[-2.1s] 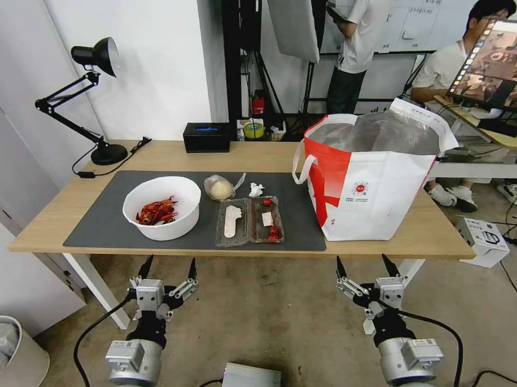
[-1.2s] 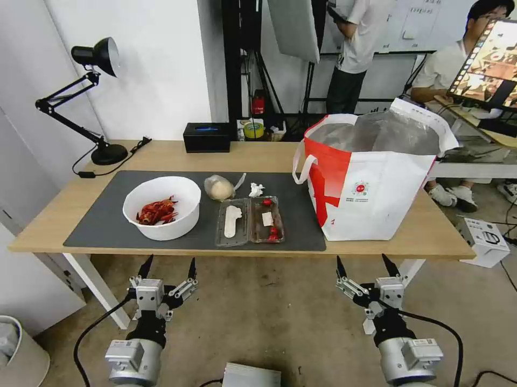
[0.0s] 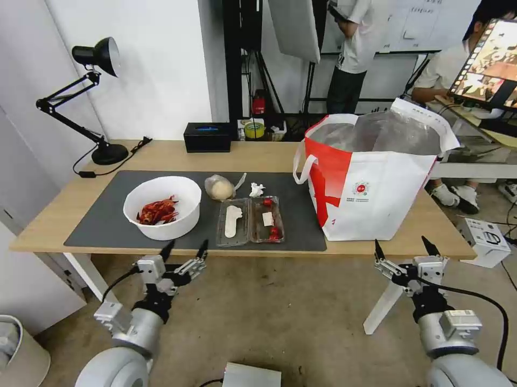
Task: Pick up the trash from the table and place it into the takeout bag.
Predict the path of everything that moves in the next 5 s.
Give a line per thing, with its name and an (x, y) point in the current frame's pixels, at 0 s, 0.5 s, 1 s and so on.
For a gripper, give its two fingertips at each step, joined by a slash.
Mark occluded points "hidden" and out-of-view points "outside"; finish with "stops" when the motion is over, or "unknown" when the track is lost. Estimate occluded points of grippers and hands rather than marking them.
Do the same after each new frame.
clear plastic clamshell box: (250, 221) (250, 221) (250, 221) (250, 220) (250, 219) (250, 219) (250, 218) (254, 214) (261, 210) (267, 216) (267, 216)
robot's left gripper: (175, 243)/(209, 241) (217, 257)/(241, 241) (241, 250)/(259, 229) (246, 246)/(262, 224) (240, 246)/(256, 224) (236, 247)/(252, 226) (219, 236)/(233, 214) (228, 225)/(244, 204) (239, 217)/(257, 203) (252, 214)/(266, 208) (258, 216)/(259, 216)
robot's right gripper: (423, 239)/(377, 242) (423, 243)/(376, 245) (422, 247)/(376, 249) (423, 251)/(378, 252) (422, 253)/(378, 254) (420, 257)/(376, 257) (409, 257)/(367, 258) (410, 257)/(368, 259) (410, 256)/(367, 258) (409, 256)/(366, 258) (385, 251)/(346, 253)

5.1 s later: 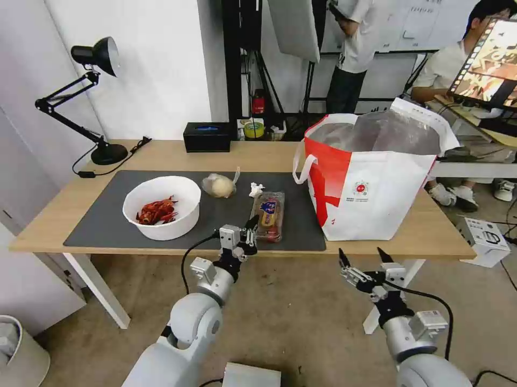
robot's left gripper: (258, 216)/(258, 216) (263, 218)/(263, 218) (267, 221)/(267, 221) (268, 223)/(268, 223) (270, 228)/(270, 228) (269, 228)/(269, 228) (270, 233)/(270, 234) (268, 232)/(272, 234) (262, 227)/(275, 232) (232, 218)/(264, 227) (204, 223)/(239, 229)
robot's right gripper: (378, 250)/(340, 251) (338, 244)/(313, 233) (331, 223)/(310, 209) (306, 224)/(286, 209) (295, 222)/(277, 206) (285, 221)/(266, 205) (284, 223)/(265, 208) (277, 223)/(266, 214) (270, 218)/(269, 218) (272, 219)/(272, 219) (275, 214)/(275, 214)

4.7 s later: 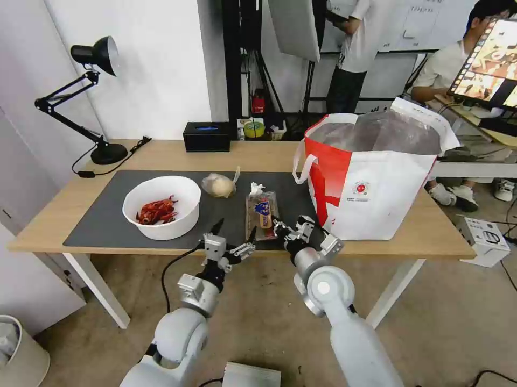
clear plastic clamshell box: (263, 216) (269, 210) (290, 189) (335, 154) (376, 113) (401, 105) (394, 122) (388, 133) hidden hidden hidden
robot's left gripper: (221, 221)/(255, 228) (191, 223)/(226, 228) (168, 225)/(205, 229) (172, 228)/(208, 233) (170, 229)/(206, 233) (168, 229)/(205, 232) (167, 228)/(203, 230) (167, 227)/(203, 230) (166, 227)/(203, 229) (164, 226)/(201, 228) (157, 229)/(194, 230)
robot's right gripper: (272, 218)/(272, 218) (280, 211)/(280, 211) (301, 192)/(301, 192) (352, 158)/(352, 158) (393, 120)/(393, 120) (417, 108)/(417, 107) (410, 121)/(410, 121) (405, 132)/(405, 131) (408, 139)/(401, 123) (417, 103)/(405, 78) (397, 142)/(363, 139)

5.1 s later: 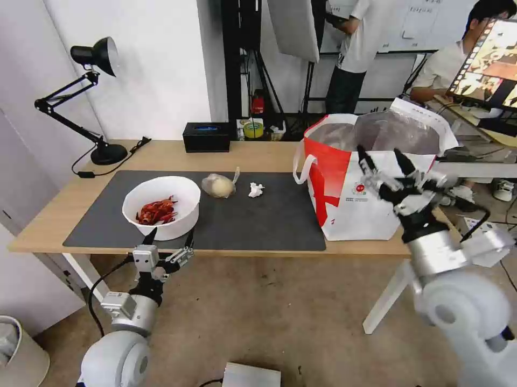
robot's left gripper: (155, 230)/(193, 231) (147, 237)/(185, 237) (144, 241)/(182, 241) (154, 244)/(191, 247) (153, 245)/(191, 248) (153, 249)/(192, 252) (151, 257)/(191, 258) (147, 262)/(188, 261) (147, 264)/(188, 264) stops
robot's right gripper: (395, 150)/(359, 148) (382, 191)/(343, 192) (356, 223)/(320, 226) (342, 243)/(306, 247) (339, 240)/(304, 245) (320, 215)/(286, 220) (299, 181)/(268, 185) (279, 169)/(249, 173) (270, 172)/(242, 175) (264, 182)/(237, 184) (260, 188)/(244, 189)

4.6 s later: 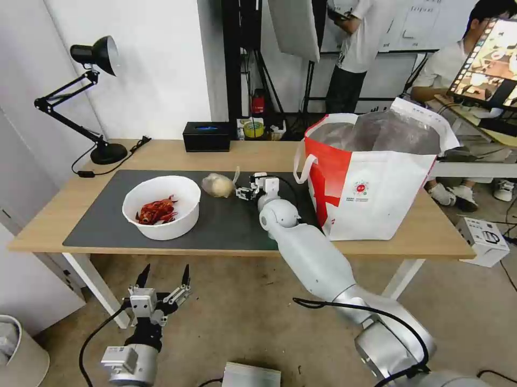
crumpled white tissue: (256, 189) (256, 187) (257, 185) (259, 185) (292, 191) (344, 162) (384, 112) (388, 97) hidden hidden hidden
robot's left gripper: (148, 267)/(188, 266) (148, 268)/(188, 267) (149, 268)/(189, 267) (148, 266)/(189, 265) (150, 263)/(191, 262) (149, 263)/(190, 262) (149, 259)/(190, 259) (146, 253)/(188, 252) (143, 250)/(185, 249) (145, 251)/(187, 250) (145, 254)/(187, 253)
robot's right gripper: (265, 184)/(239, 186) (259, 189)/(245, 190) (254, 188)/(254, 188) (253, 181)/(253, 181) (288, 189)/(288, 189) (345, 165)/(345, 165) (384, 92)/(384, 92) (385, 95)/(385, 95) (377, 115)/(375, 114) (383, 126)/(362, 121) (379, 74)/(346, 71)

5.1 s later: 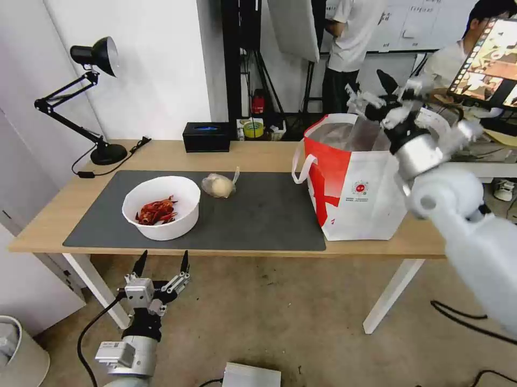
robot's left gripper: (145, 253)/(187, 252) (143, 254)/(186, 253) (142, 256)/(185, 255) (146, 257)/(188, 257) (148, 254)/(189, 255) (149, 256)/(190, 257) (147, 257)/(188, 257) (142, 260)/(185, 259) (140, 262)/(183, 262) (137, 265)/(181, 265) (141, 268)/(185, 268)
robot's right gripper: (378, 72)/(343, 75) (390, 111)/(343, 132) (382, 177)/(339, 188) (367, 227)/(328, 236) (355, 245)/(317, 252) (346, 246)/(308, 253) (319, 216)/(283, 225) (283, 187)/(251, 198) (264, 150)/(233, 161) (245, 142)/(215, 149) (241, 149)/(214, 156)

